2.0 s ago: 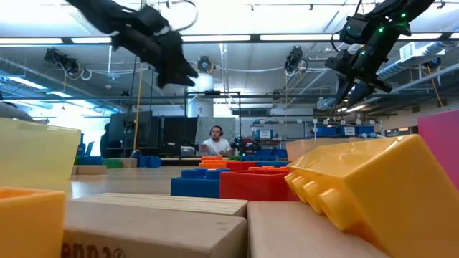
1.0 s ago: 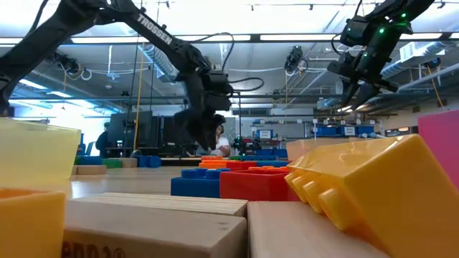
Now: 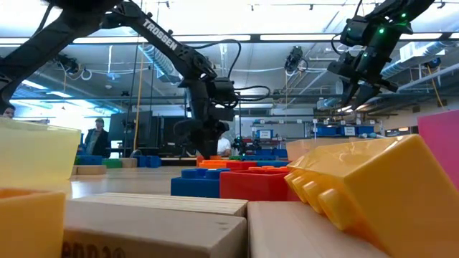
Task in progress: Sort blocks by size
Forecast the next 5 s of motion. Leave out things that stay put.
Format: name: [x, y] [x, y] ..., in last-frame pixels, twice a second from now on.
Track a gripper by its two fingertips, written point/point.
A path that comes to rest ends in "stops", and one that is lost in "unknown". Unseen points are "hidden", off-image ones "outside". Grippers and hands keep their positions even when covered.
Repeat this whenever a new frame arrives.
red-orange toy brick: [209, 161] [203, 160] [195, 114] [156, 61] [64, 66] [11, 107] hidden hidden hidden hidden hidden
robot's left gripper: [213, 160]/[206, 161] [204, 167]/[201, 168] [203, 119]/[204, 118] [158, 62]/[162, 59] [56, 80]/[64, 78] outside outside outside [49, 87]/[46, 86] [91, 85]/[105, 84] [146, 122]/[157, 119]
robot's right gripper: [342, 108]/[352, 111] [342, 108]/[352, 111] [342, 108]/[352, 111] [342, 108]/[352, 111] [342, 108]/[351, 111] [334, 103]/[343, 106] [335, 103]/[343, 106] [332, 101]/[341, 104] stops

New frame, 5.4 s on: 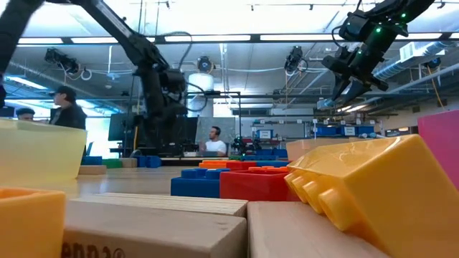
small blue block: [154, 162] [154, 162] [154, 162] [154, 162] [166, 141] [190, 107] [222, 77] [239, 58] [243, 52] [244, 50] [257, 47]
robot's left gripper: [156, 148]/[167, 146] [146, 154]/[156, 154] [148, 158]/[157, 158] [147, 162]/[155, 163] [156, 155]/[162, 153] [191, 107]/[197, 100] [226, 79]/[231, 69] [241, 59]/[245, 47] [242, 58]/[246, 45] [245, 54]/[248, 41] [245, 56]/[249, 43]
robot's right gripper: [332, 101]/[342, 105] [332, 101]/[342, 105] [333, 102]/[343, 105] [333, 102]/[343, 105] [332, 101]/[341, 105] [304, 79]/[310, 86] [280, 50]/[283, 55] [264, 35]/[266, 40] [245, 47]/[251, 47] [240, 49]/[245, 49] [242, 50]/[244, 50]

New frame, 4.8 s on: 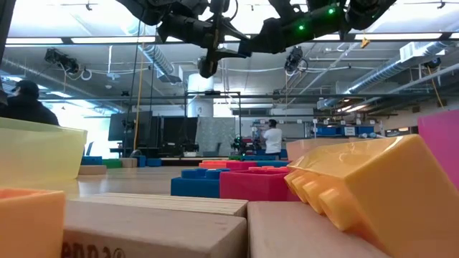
small blue block: [245, 49] [277, 45] [309, 41] [335, 37] hidden hidden hidden hidden hidden hidden hidden
robot's left gripper: [246, 54]/[249, 41] [244, 61]/[250, 45] [242, 63]/[247, 47] [229, 80]/[234, 66] [216, 76]/[219, 62] [190, 66]/[192, 54] [185, 66]/[187, 52] stops
robot's right gripper: [241, 49]/[244, 49] [246, 54]/[249, 54] [297, 46]/[301, 44] [347, 49]/[352, 56] outside outside outside outside outside [452, 50]/outside [458, 85]/outside

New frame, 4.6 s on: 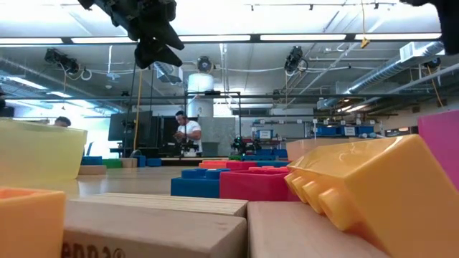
long yellow-orange toy brick: hidden hidden hidden hidden hidden hidden [440, 116] [353, 62] [282, 24] [256, 21] [240, 17]
pink bin: [449, 152] [449, 152] [449, 152] [449, 152] [443, 150] [436, 148] stops
robot's left gripper: [180, 64]/[182, 49] [181, 66]/[185, 53] [182, 67]/[188, 53] [193, 55]/[199, 39] [193, 55]/[199, 39] [193, 55]/[199, 39] [194, 55]/[199, 39] [214, 36]/[219, 19] [232, 30]/[241, 22] stops
robot's right gripper: outside outside outside outside outside outside [435, 111]/[425, 115] [301, 18]/[308, 30] [268, 4]/[275, 16] [251, 4]/[258, 15] outside/[242, 11]

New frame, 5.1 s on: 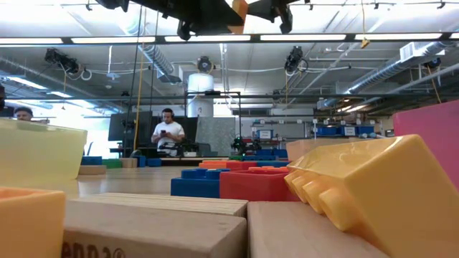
long yellow-orange toy brick: [237, 16] [226, 20] [221, 20] [215, 21] [155, 33] [87, 57] [26, 95] hidden hidden hidden hidden
robot's left gripper: [233, 30]/[243, 23] [230, 33]/[238, 29] [230, 34]/[236, 30] [225, 34]/[231, 31] [164, 48]/[169, 44] [73, 71]/[81, 65] outside outside outside outside [35, 88]/[45, 72]
robot's right gripper: outside/[239, 10] [222, 2]/[229, 14] [222, 2]/[230, 17] outside/[254, 18] [278, 25]/[289, 40] [276, 33]/[287, 47] [277, 36]/[287, 48] [277, 34]/[286, 47] [277, 35]/[286, 47] [277, 34]/[285, 47] [272, 27]/[281, 40]

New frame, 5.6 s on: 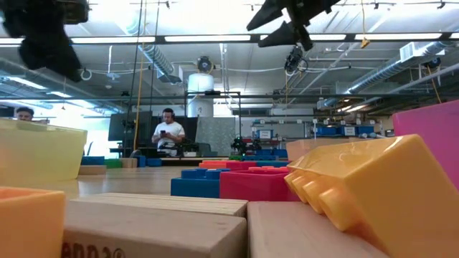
small red block: hidden hidden hidden hidden hidden hidden [253, 155] hidden hidden hidden [240, 125]
robot's left gripper: [82, 79]/[81, 68] [108, 65]/[104, 57] [134, 61]/[132, 54] [142, 70]/[143, 64] [149, 73]/[152, 67] stops
robot's right gripper: [247, 31]/[258, 47] [237, 46]/[252, 57] [239, 66]/[254, 75] [235, 106]/[249, 112] [242, 131]/[256, 134] [250, 152]/[263, 152] [245, 159]/[259, 161] [248, 161]/[258, 163] [248, 162]/[252, 162] [246, 160]/[250, 161] [242, 123]/[245, 125]

